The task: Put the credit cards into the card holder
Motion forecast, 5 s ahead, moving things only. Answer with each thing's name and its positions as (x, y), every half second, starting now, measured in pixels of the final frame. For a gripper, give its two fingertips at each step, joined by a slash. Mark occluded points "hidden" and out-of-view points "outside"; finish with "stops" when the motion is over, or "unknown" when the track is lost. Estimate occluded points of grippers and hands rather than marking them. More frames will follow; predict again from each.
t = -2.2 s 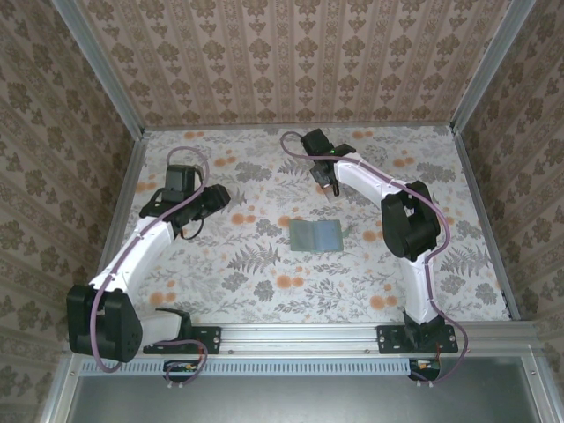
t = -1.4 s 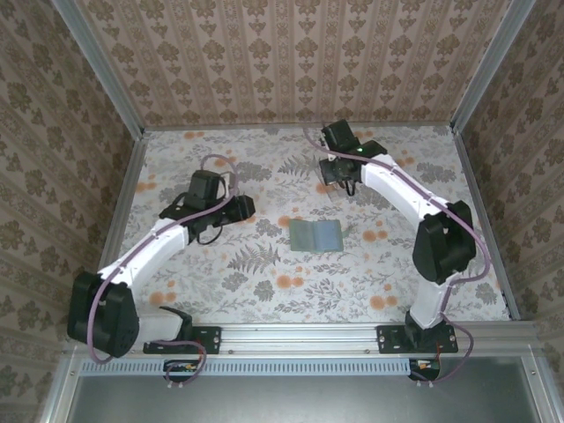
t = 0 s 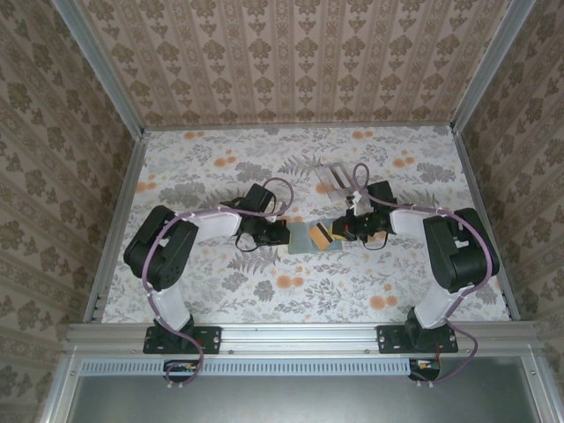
orange credit card with black stripe: (321, 235) (319, 235) (313, 232) (306, 233) (301, 236) stops
robot's right gripper: (329, 233)/(329, 233) (327, 235)/(328, 235) (322, 230)/(322, 230) (315, 233)/(315, 233) (306, 237)/(308, 238) (312, 237)/(322, 240) (323, 240)/(336, 242) (318, 241)/(328, 244) (304, 233)/(313, 238) (302, 224)/(312, 229) (320, 235)/(332, 238)

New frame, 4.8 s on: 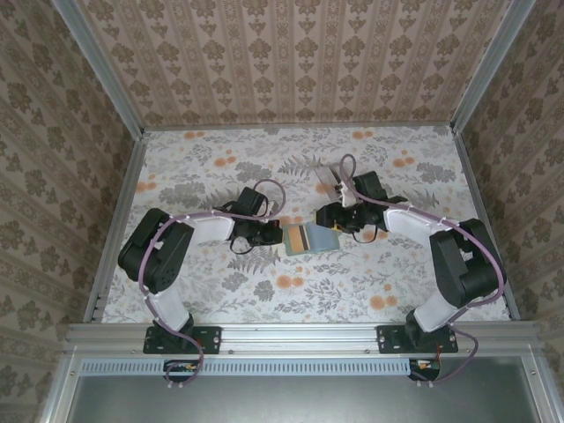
robot's right gripper: (315, 222)/(326, 225) (320, 237)/(333, 240) (321, 239)/(334, 242) (315, 242)/(326, 244) (303, 236)/(312, 241) (298, 233)/(307, 238) (305, 223)/(314, 228) (320, 223)/(333, 228) (320, 231)/(333, 234) (316, 233)/(330, 235) (319, 236)/(333, 236)

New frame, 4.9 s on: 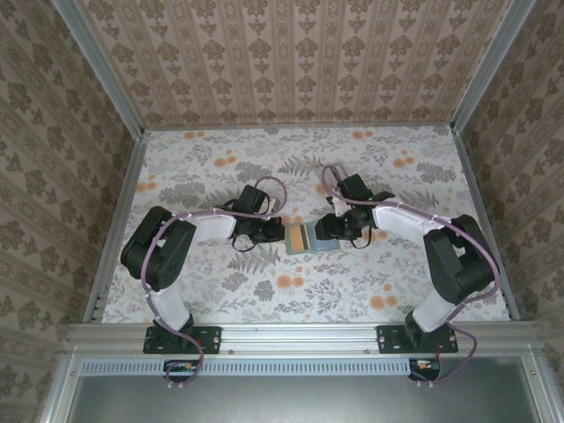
robot's left gripper: (283, 236)/(283, 236) (283, 236)/(284, 236) (284, 236)/(284, 236) (284, 236)/(284, 236) (284, 235)/(284, 235) (284, 235)/(284, 235) (285, 236)/(285, 236) (287, 233)/(287, 233) (288, 233)/(288, 233) (277, 223)/(277, 223) (275, 225)/(275, 225)
robot's right gripper: (318, 236)/(332, 236) (320, 242)/(335, 243) (318, 242)/(332, 243) (308, 238)/(321, 241) (301, 233)/(313, 237) (304, 230)/(316, 235) (307, 230)/(319, 236) (319, 232)/(331, 236) (309, 232)/(323, 232) (297, 242)/(309, 240) (310, 237)/(317, 235)

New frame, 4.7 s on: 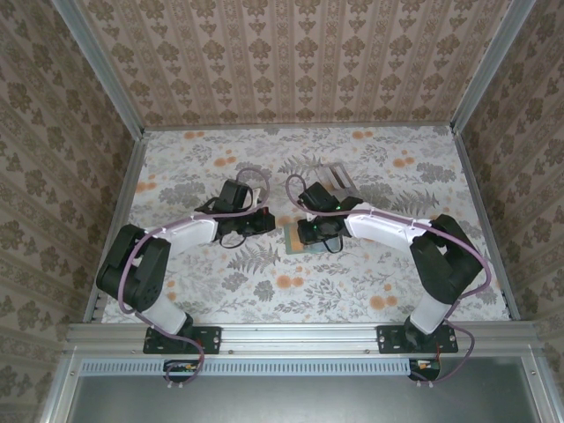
robot's right gripper: (303, 236)/(308, 235) (305, 237)/(314, 234) (311, 236)/(315, 234) (282, 242)/(295, 240) (290, 230)/(308, 227) (293, 229)/(310, 226) (319, 238)/(336, 238) stops

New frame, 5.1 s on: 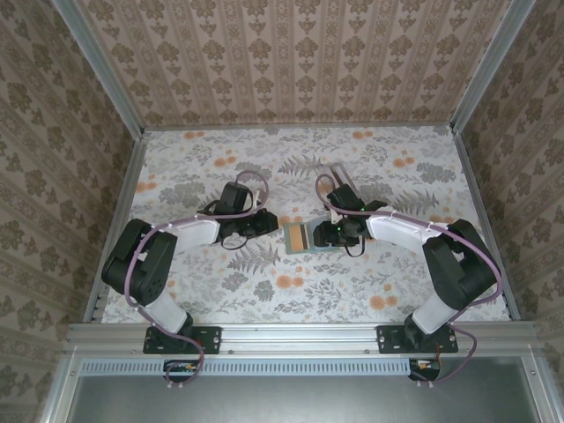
robot's left gripper: (275, 226)/(278, 225) (276, 227)/(279, 226) (283, 231)/(286, 231) (290, 233)/(292, 233) (297, 229)/(299, 228) stops
robot's right gripper: (318, 241)/(333, 241) (317, 240)/(326, 240) (310, 238)/(315, 238) (306, 235)/(313, 236) (306, 230)/(312, 232) (303, 235)/(314, 238) (302, 235)/(312, 238) (304, 235)/(310, 237) (304, 234)/(308, 235) (303, 233)/(308, 235) (300, 231)/(307, 234)

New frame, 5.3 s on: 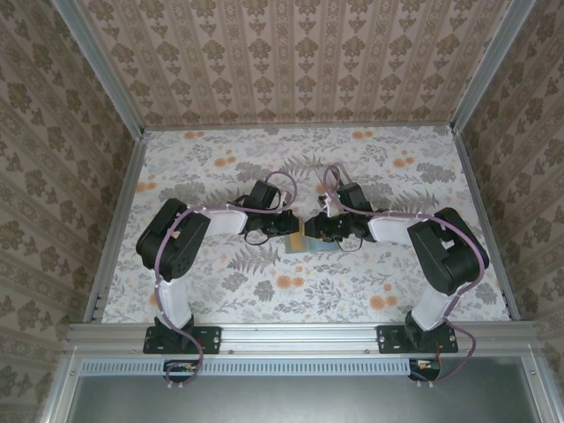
robot's left gripper: (297, 229)/(298, 229) (297, 229)/(298, 229) (297, 229)/(298, 229) (297, 229)/(298, 229) (297, 229)/(298, 229) (297, 229)/(298, 229) (297, 229)/(298, 229) (297, 229)/(298, 229) (297, 229)/(298, 229) (291, 227)/(293, 226) (278, 222)/(281, 221)
robot's right gripper: (302, 232)/(306, 234) (300, 232)/(307, 235) (299, 232)/(308, 235) (298, 233)/(306, 236) (298, 233)/(306, 236) (302, 234)/(307, 236) (303, 233)/(308, 235) (303, 233)/(307, 234) (303, 231)/(303, 231) (304, 231)/(304, 232) (314, 233)/(314, 233)

